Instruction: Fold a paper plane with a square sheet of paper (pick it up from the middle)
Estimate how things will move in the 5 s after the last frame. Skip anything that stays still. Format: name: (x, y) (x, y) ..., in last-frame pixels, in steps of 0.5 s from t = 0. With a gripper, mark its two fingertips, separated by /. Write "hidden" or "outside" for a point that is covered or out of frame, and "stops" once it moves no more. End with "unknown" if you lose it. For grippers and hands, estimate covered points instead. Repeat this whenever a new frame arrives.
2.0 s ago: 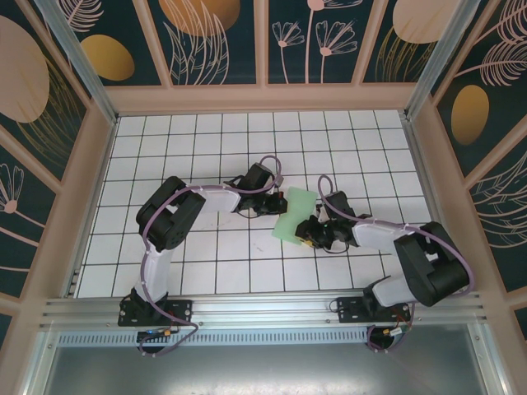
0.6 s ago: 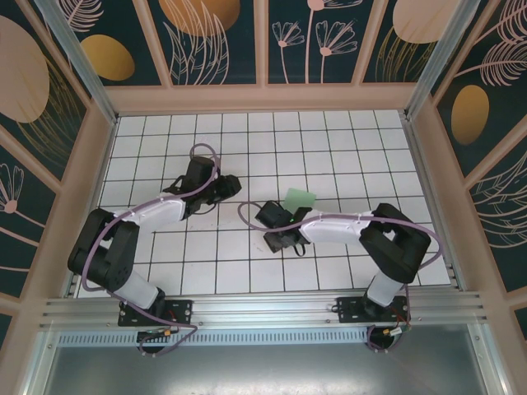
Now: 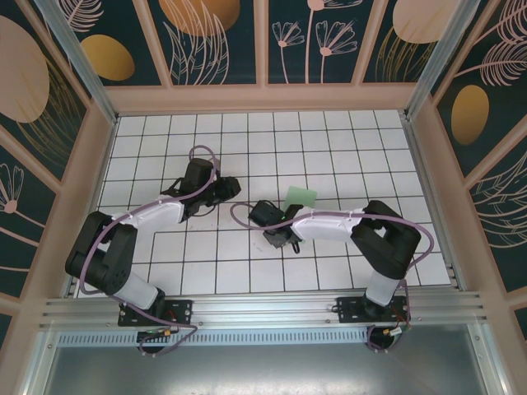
robot's right gripper: (279, 235)/(287, 229) (280, 229)/(288, 223) (288, 243)/(299, 230) (292, 237)/(299, 229) (293, 227)/(295, 225) (292, 225)/(298, 220) (288, 237)/(301, 224) (293, 232)/(299, 226) (298, 224)/(300, 222) (309, 194)/(324, 195) (304, 189)/(320, 195)

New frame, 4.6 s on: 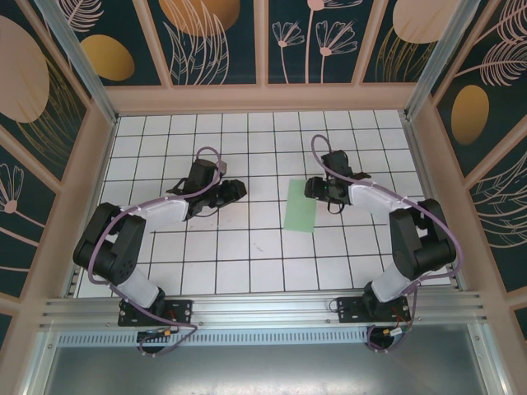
green folded paper sheet: (301, 206) (301, 206) (301, 206) (298, 207) (293, 209) (288, 211) (288, 211) (288, 211) (288, 210) stops
robot's right gripper: (310, 191)/(325, 194) (303, 190)/(318, 196) (302, 196)/(317, 201) (294, 199)/(310, 203) (288, 205)/(304, 208) (284, 212)/(296, 201) (289, 243)/(291, 228) (289, 239)/(291, 225) (288, 236)/(290, 225) (289, 238)/(291, 225) (288, 231)/(290, 223)

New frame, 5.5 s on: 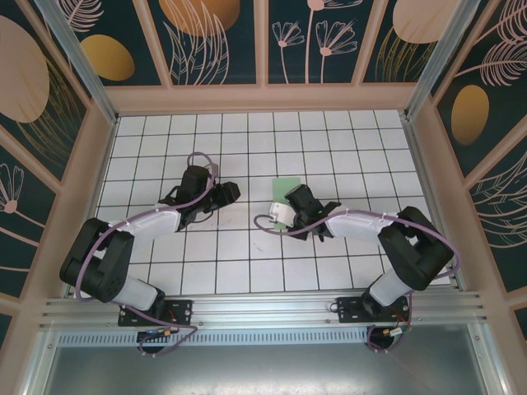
green folded paper sheet: (287, 203) (287, 203) (287, 203) (281, 208) (278, 210) (278, 210) (278, 210) (278, 209) (278, 207) (276, 201) (276, 201)
robot's right gripper: (290, 224)/(291, 222) (291, 198)/(299, 190) (292, 190)/(302, 191) (285, 203)/(295, 203) (289, 205)/(301, 205) (281, 229)/(285, 216) (281, 239)/(281, 225) (280, 239)/(280, 226) (280, 236)/(280, 231) (282, 225)/(282, 224) (283, 226)/(285, 219)

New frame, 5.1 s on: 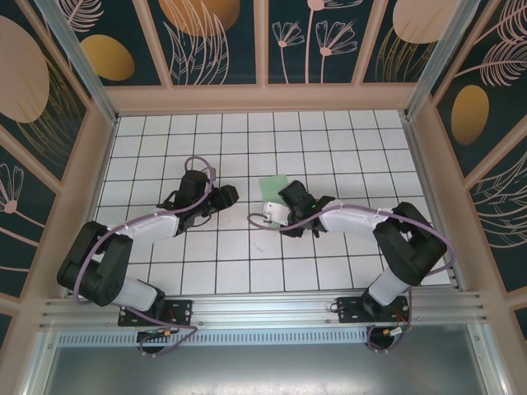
green folded paper sheet: (276, 201) (276, 201) (276, 196) (276, 193) (276, 193) (276, 193) (276, 193) (275, 191) stops
robot's left gripper: (226, 198)/(236, 194) (226, 199)/(236, 194) (226, 198)/(236, 194) (227, 197)/(237, 193) (231, 195)/(241, 190) (231, 196)/(241, 191) (231, 196)/(241, 191) (231, 196)/(241, 191) (231, 197)/(241, 192) (234, 198)/(244, 193) (237, 197)/(247, 192)
robot's right gripper: (284, 227)/(286, 219) (284, 228)/(286, 218) (285, 219)/(285, 218) (282, 213)/(283, 212) (281, 216)/(285, 207) (281, 218)/(283, 207) (282, 220)/(283, 209) (281, 218)/(282, 211) (284, 208)/(284, 207) (289, 161)/(297, 160) (285, 181)/(293, 183)

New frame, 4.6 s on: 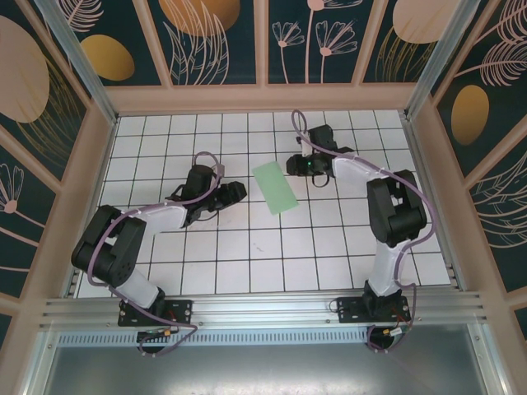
green folded paper sheet: (275, 188) (275, 188) (273, 188) (272, 205) (272, 205) (272, 205) (273, 205) (274, 204) (274, 202) stops
robot's left gripper: (235, 197)/(245, 192) (237, 197)/(247, 192) (238, 196)/(248, 191) (239, 198)/(248, 192) (236, 200)/(246, 194) (223, 196)/(233, 189) (223, 196)/(233, 189) (224, 196)/(234, 189) (224, 197)/(234, 190) (227, 199)/(237, 192) (228, 200)/(238, 193)
robot's right gripper: (289, 168)/(297, 167) (285, 183)/(292, 185) (287, 193)/(290, 194) (283, 215)/(286, 216) (277, 209)/(291, 209) (264, 227)/(277, 216) (264, 231)/(275, 218) (267, 224)/(273, 218) (265, 222)/(275, 211) (269, 227)/(280, 215) (268, 226)/(279, 214)

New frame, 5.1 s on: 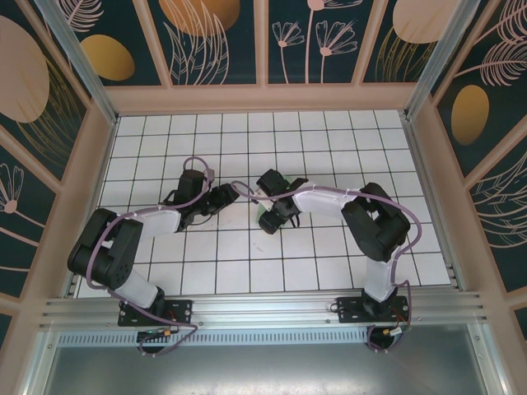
robot's right gripper: (268, 226)/(279, 214) (266, 227)/(279, 212) (267, 224)/(277, 213) (273, 216)/(275, 214) (257, 212)/(271, 206) (257, 216)/(272, 210) (259, 216)/(272, 210) (261, 215)/(272, 210) (261, 213)/(273, 210) stops

